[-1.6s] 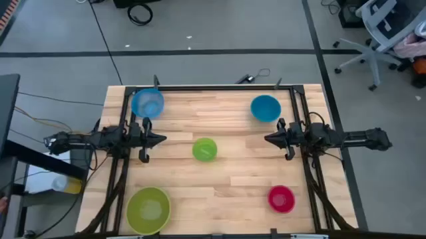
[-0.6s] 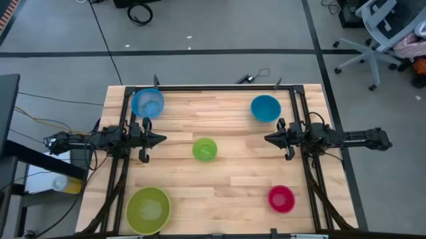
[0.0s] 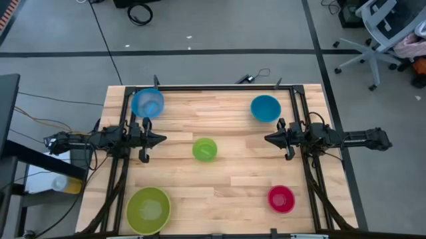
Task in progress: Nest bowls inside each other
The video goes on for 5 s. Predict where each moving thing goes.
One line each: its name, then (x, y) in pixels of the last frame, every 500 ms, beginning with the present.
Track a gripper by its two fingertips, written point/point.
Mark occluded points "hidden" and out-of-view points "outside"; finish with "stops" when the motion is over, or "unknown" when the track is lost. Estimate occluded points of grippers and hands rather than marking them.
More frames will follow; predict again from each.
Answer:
robot's left gripper: (166, 139)/(166, 139) (165, 137)/(165, 137) (164, 132)/(164, 132) (171, 126)/(171, 126) (162, 111)/(162, 111) (162, 112)/(164, 113) (161, 110)/(168, 113) (163, 106)/(170, 109) (143, 98)/(151, 99) (146, 106)/(151, 109) (152, 113)/(157, 116)
robot's right gripper: (265, 138)/(265, 137) (265, 138)/(265, 137) (275, 118)/(275, 117) (273, 108)/(273, 107) (258, 105)/(258, 105) (239, 100)/(240, 100) (228, 107)/(232, 106) (200, 102)/(204, 102) (175, 106)/(179, 105) (167, 116)/(171, 112) (182, 100)/(186, 96)

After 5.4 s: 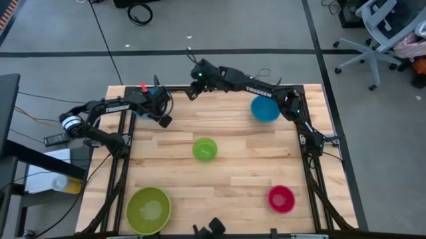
translucent blue bowl: (148, 103) (173, 105) (182, 113) (184, 117) (185, 122) (185, 128) (181, 135) (159, 168) (147, 204) stops
robot's left gripper: (158, 115)/(159, 116) (175, 125)/(175, 125) (177, 128)/(177, 128) (179, 130)/(179, 130) (184, 121)/(186, 126) (168, 106)/(176, 115) (170, 114)/(174, 119) (156, 151)/(156, 151) (149, 189)/(149, 189) (151, 181)/(153, 190) (163, 158)/(165, 169)
robot's right gripper: (191, 87)/(196, 84) (198, 91)/(202, 88) (194, 101)/(197, 97) (196, 104)/(198, 101) (203, 97)/(204, 97) (201, 103)/(201, 103) (189, 114)/(190, 114) (196, 105)/(198, 99) (227, 85)/(232, 79) (243, 96)/(248, 89) (254, 116)/(259, 111)

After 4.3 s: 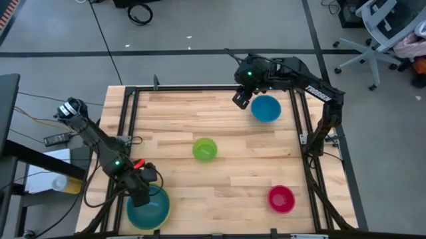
opaque blue bowl: (266, 108) (266, 108) (266, 107) (259, 109) (228, 116) (225, 113) (218, 117) (187, 144) (148, 198) (146, 206) (148, 207)
robot's left gripper: (150, 185)/(150, 190) (157, 169)/(159, 181) (167, 143)/(173, 152) (178, 119)/(186, 124) (207, 104)/(211, 106) (210, 105)/(213, 107) (207, 108)/(208, 108) (183, 133)/(184, 133) (154, 179)/(154, 179) (154, 187)/(152, 195) (169, 155)/(171, 168)
robot's right gripper: (236, 91)/(241, 85) (251, 107)/(256, 102) (252, 120)/(257, 116) (252, 119)/(252, 119) (229, 132)/(229, 131) (227, 130)/(227, 129) (224, 129)/(224, 125) (218, 104)/(220, 99) (230, 104)/(233, 100) (252, 130)/(254, 126) (275, 167)/(276, 163)

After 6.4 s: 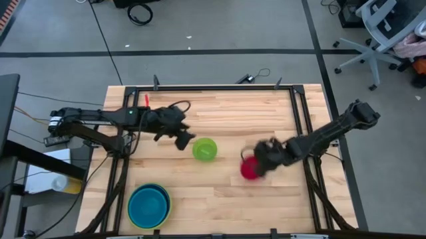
pink bowl: (253, 167) (233, 118) (220, 111) (188, 147) (156, 183) (149, 194) (149, 198) (148, 202) stops
small translucent green bowl: (204, 149) (204, 149) (204, 149) (204, 149) (204, 149) (205, 149) (206, 149) (207, 149) (202, 141) (201, 132) (190, 132)
robot's left gripper: (189, 128)/(195, 136) (215, 109)/(220, 118) (213, 106)/(216, 110) (186, 127)/(186, 127) (156, 172)/(156, 174) (148, 196)/(148, 199) (140, 185)/(142, 197) (157, 159)/(163, 168) (185, 136)/(191, 143) (191, 124)/(197, 129) (187, 124)/(187, 125)
robot's right gripper: (256, 161)/(256, 160) (241, 112)/(242, 111) (228, 106)/(230, 105) (217, 119)/(220, 112) (224, 126)/(229, 120) (228, 133)/(233, 128) (215, 142)/(219, 137) (211, 145)/(215, 141) (207, 133)/(207, 132) (209, 122)/(210, 122) (200, 124)/(201, 121)

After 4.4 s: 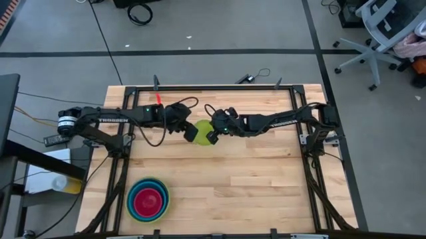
small translucent green bowl: (203, 132) (192, 132) (178, 151) (163, 175) (148, 198) (146, 204) (146, 204) (146, 204) (149, 200) stops
robot's left gripper: (191, 125)/(197, 130) (190, 123)/(191, 123) (164, 153)/(164, 153) (150, 186)/(150, 186) (148, 191)/(148, 196) (147, 175)/(150, 184) (151, 177)/(152, 185) (151, 187)/(152, 193) (154, 181)/(155, 187) (162, 159)/(163, 165) (187, 124)/(187, 125)
robot's right gripper: (210, 124)/(210, 124) (202, 122)/(203, 120) (199, 117)/(201, 112) (213, 111)/(216, 106) (213, 112)/(216, 107) (213, 113)/(217, 109) (214, 114)/(218, 110) (215, 113)/(219, 109) (216, 113)/(219, 109) (212, 112)/(214, 108) (227, 116)/(227, 116)

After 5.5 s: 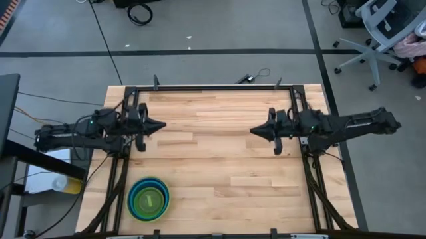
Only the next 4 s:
robot's left gripper: (166, 124)/(166, 124) (163, 133)/(163, 133) (162, 133)/(162, 133) (163, 131)/(163, 131) (166, 136)/(166, 136) stops
robot's right gripper: (250, 130)/(250, 130) (265, 131)/(265, 131) (266, 136)/(266, 136) (272, 136)/(272, 136) stops

